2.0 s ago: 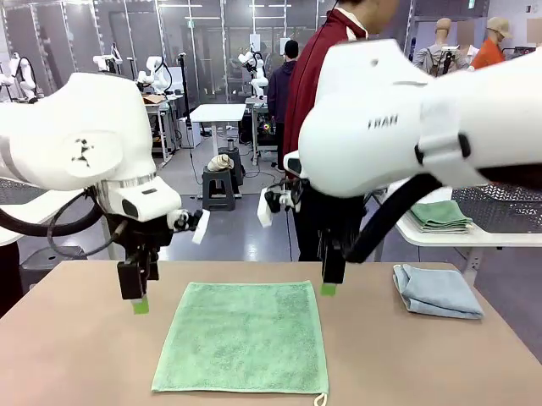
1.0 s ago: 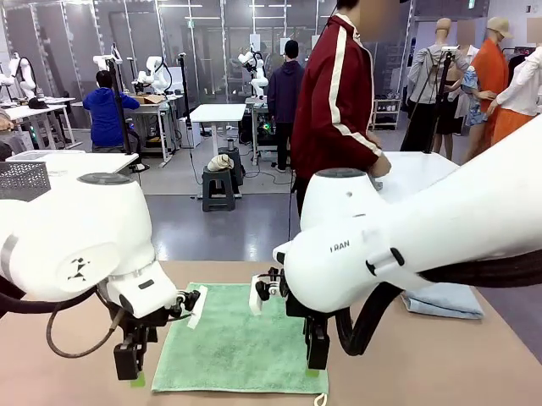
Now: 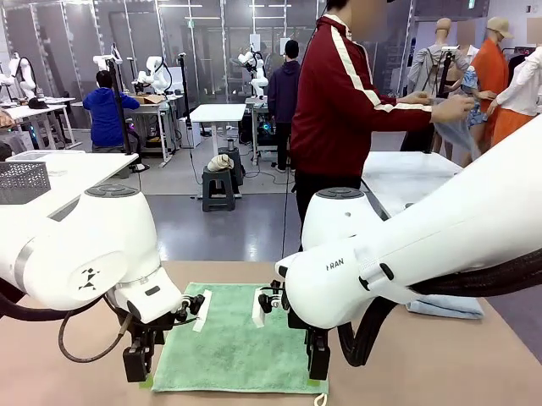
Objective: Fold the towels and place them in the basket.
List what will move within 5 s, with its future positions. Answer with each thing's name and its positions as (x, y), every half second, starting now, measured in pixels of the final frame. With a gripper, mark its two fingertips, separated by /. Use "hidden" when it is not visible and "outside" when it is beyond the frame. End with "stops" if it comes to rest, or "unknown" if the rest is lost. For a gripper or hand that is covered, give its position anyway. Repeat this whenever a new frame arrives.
robot's left gripper: (148, 386)/(162, 346) (150, 385)/(164, 345) (153, 394)/(168, 354) (157, 399)/(171, 359) (158, 397)/(172, 358) (160, 398)/(171, 365) (163, 394)/(171, 369) (164, 391)/(171, 370) (169, 385)/(174, 370) (169, 379)/(170, 378) (167, 375)/(168, 373)
robot's right gripper: (309, 349)/(310, 388) (316, 355)/(318, 394) (318, 362)/(319, 402) (317, 367)/outside (317, 369)/outside (317, 372)/outside (316, 376)/(317, 402) (317, 375)/(317, 400) (316, 376)/(316, 399) (316, 386)/(316, 386) (316, 381)/(316, 384)

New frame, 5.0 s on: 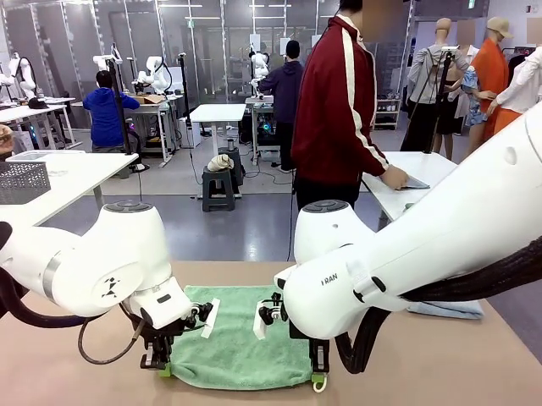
green towel: (245, 338) (243, 330) (242, 317) (241, 312) (241, 304) (241, 304) (241, 306) (240, 304) stops
robot's left gripper: (167, 375)/(168, 373) (168, 362)/(169, 359) (165, 325)/(166, 323) (170, 301)/(170, 299) (174, 283)/(175, 282) (177, 283)/(178, 281) (178, 287)/(179, 285) (180, 286)/(180, 284) stops
robot's right gripper: (316, 381)/(316, 384) (314, 364)/(314, 367) (316, 333)/(316, 336) (311, 308)/(311, 310) (311, 289)/(311, 291) (308, 288)/(308, 291) (307, 289)/(307, 291) (306, 289)/(306, 291) (303, 285)/(303, 287) stops

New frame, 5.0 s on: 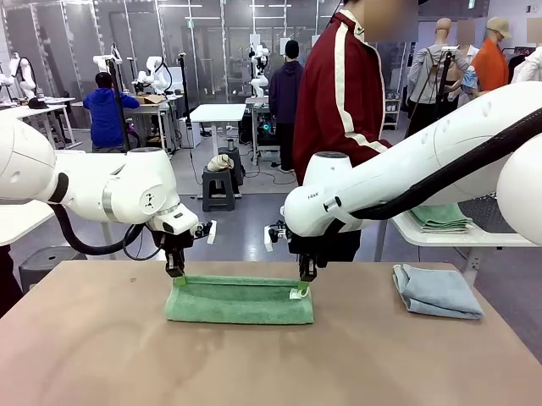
robot's left gripper: (182, 286)/(183, 281) (179, 283)/(181, 268) (179, 271)/(182, 252) (148, 240)/(156, 220) (100, 234)/(109, 214) (76, 246)/(91, 226) stops
robot's right gripper: (302, 286)/(302, 289) (303, 271)/(305, 287) (297, 257)/(298, 278) (308, 242)/(295, 262) (310, 245)/(291, 263) (311, 245)/(292, 262) (313, 249)/(292, 266) (326, 258)/(289, 263) (328, 272)/(290, 270) (330, 290)/(294, 286) (324, 297)/(289, 293)

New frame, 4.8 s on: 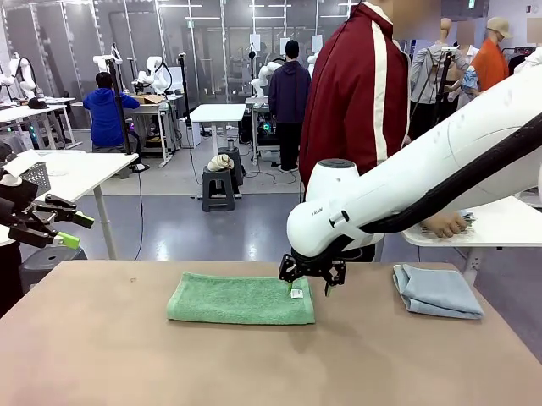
green towel: (242, 299) (242, 299) (242, 299) (242, 299) (242, 299) (242, 299) (242, 299) (242, 299) (244, 300) (247, 300) (255, 300)
robot's right gripper: (326, 296)/(290, 291) (324, 297)/(289, 293) (324, 298)/(289, 294) (325, 301)/(291, 299) (322, 302)/(288, 300) (321, 302)/(290, 299) (318, 302)/(293, 300) (315, 303)/(295, 301) (307, 302)/(302, 302) (305, 301)/(303, 301) (316, 299)/(313, 298)

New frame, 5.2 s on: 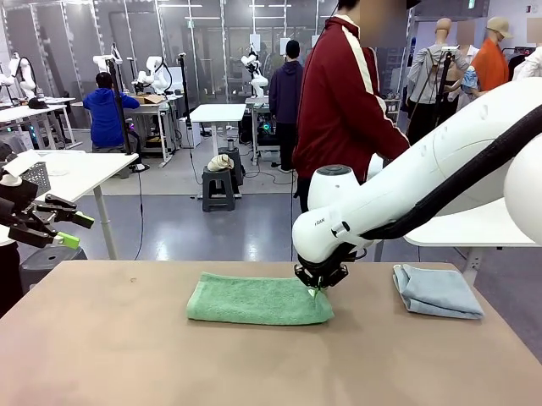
green towel: (260, 300) (253, 299) (244, 297) (233, 295) (228, 295) (222, 295) (209, 292) stops
robot's right gripper: (319, 297)/(316, 297) (312, 281)/(310, 281) (279, 266)/(277, 266) (243, 265)/(241, 265) (223, 277)/(221, 278) (211, 270)/(209, 270) (197, 267)/(195, 267) (204, 274)/(190, 274) (201, 263)/(176, 260) (216, 251)/(189, 250) (232, 234)/(204, 233)

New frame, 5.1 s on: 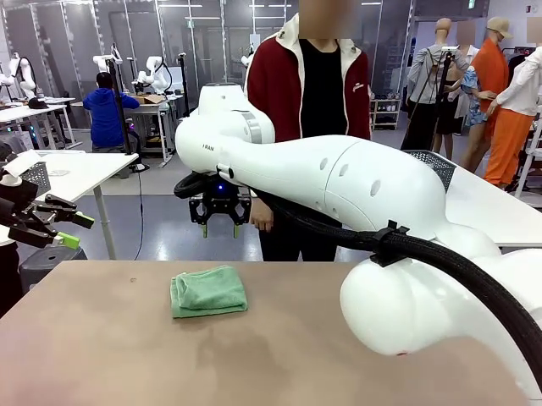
robot's right gripper: (234, 235)/(206, 234) (234, 235)/(206, 234) (234, 235)/(206, 234) (234, 236)/(206, 234) (233, 252)/(205, 249) (236, 275)/(207, 273) (238, 281)/(208, 280) (234, 300)/(205, 295) (253, 308)/(224, 300) (271, 275)/(241, 269) (258, 266)/(231, 261)

